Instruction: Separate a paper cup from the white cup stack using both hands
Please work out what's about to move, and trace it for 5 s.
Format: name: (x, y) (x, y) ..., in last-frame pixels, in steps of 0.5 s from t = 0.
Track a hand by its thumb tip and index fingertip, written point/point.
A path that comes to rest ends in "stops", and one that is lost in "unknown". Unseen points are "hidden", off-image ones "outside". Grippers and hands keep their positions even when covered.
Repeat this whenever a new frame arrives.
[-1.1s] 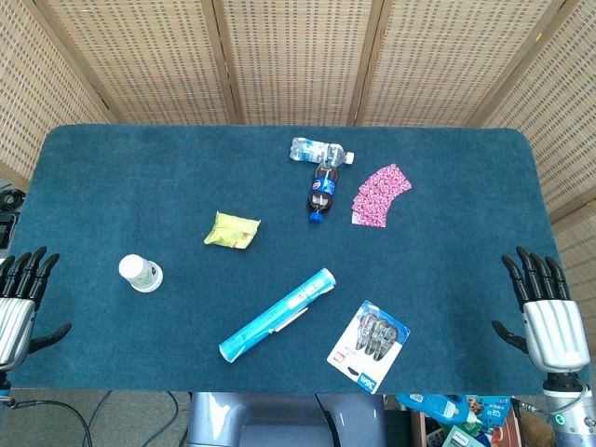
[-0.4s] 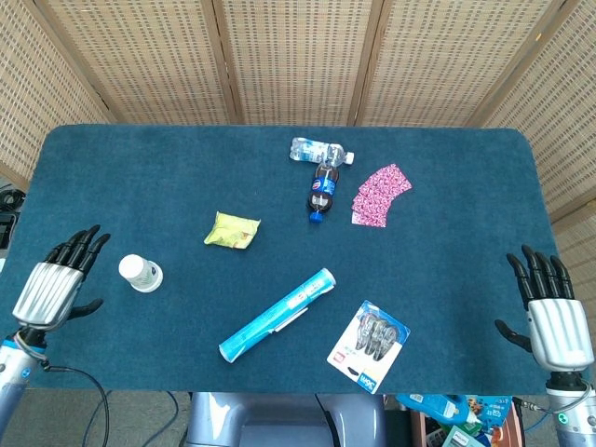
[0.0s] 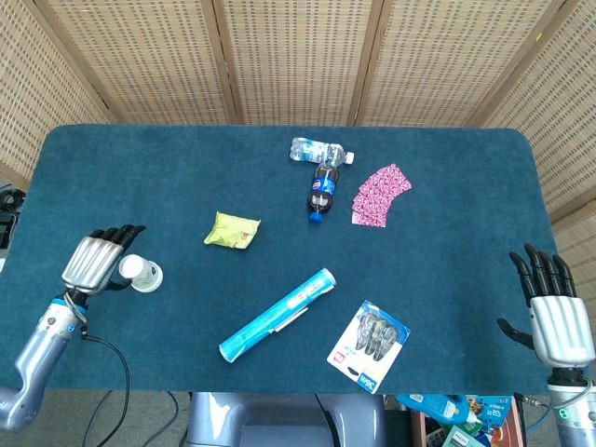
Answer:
white paper cup: (140, 272) (140, 272) (146, 266) (172, 251) (243, 235) (289, 235) (305, 239) (308, 239) (308, 239) (307, 239) (294, 233)
white paper cup stack: (142, 274) (142, 274) (149, 267) (177, 252) (249, 237) (295, 237) (311, 241) (314, 242) (314, 242) (314, 242) (337, 249)
left robot hand: (131, 281)/(145, 227) (134, 283)/(143, 247) (142, 279)/(144, 249) (167, 264)/(164, 233) (234, 246)/(235, 214) (279, 245)/(281, 213) (297, 248)/(299, 218) (302, 249)/(303, 219) (302, 250)/(303, 220) (302, 250)/(304, 221) (290, 241)/(288, 214)
right robot hand: (498, 320)/(511, 252) (499, 319)/(513, 252) (495, 317)/(508, 250) (478, 305)/(482, 244) (438, 276)/(423, 233) (395, 264)/(375, 231) (360, 260)/(343, 233) (336, 258)/(319, 238) (335, 257)/(317, 239) (334, 256)/(317, 240) (351, 254)/(337, 237)

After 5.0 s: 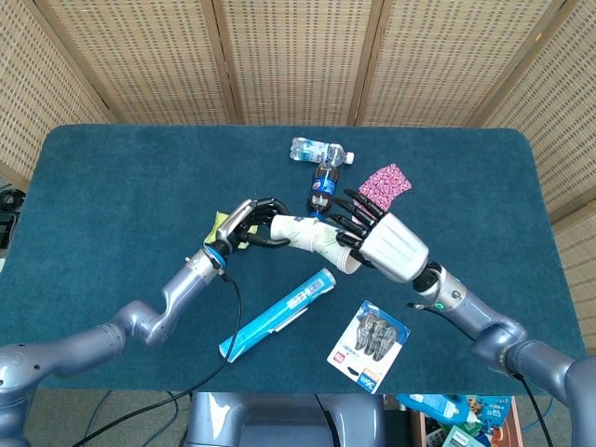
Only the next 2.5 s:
white paper cup: (294, 233) (243, 210) (194, 215) (156, 233) (159, 241) (160, 243)
white paper cup stack: (337, 249) (380, 254) (399, 259) (404, 268) (399, 270) (399, 270)
left robot hand: (290, 241)/(288, 214) (239, 220)/(236, 194) (189, 226)/(190, 199) (149, 244)/(158, 216) (148, 254)/(165, 215) (152, 251)/(169, 193)
right robot hand: (351, 254)/(337, 237) (387, 256)/(372, 238) (395, 258)/(381, 244) (393, 263)/(380, 255) (392, 263)/(376, 249) (392, 261)/(368, 237)

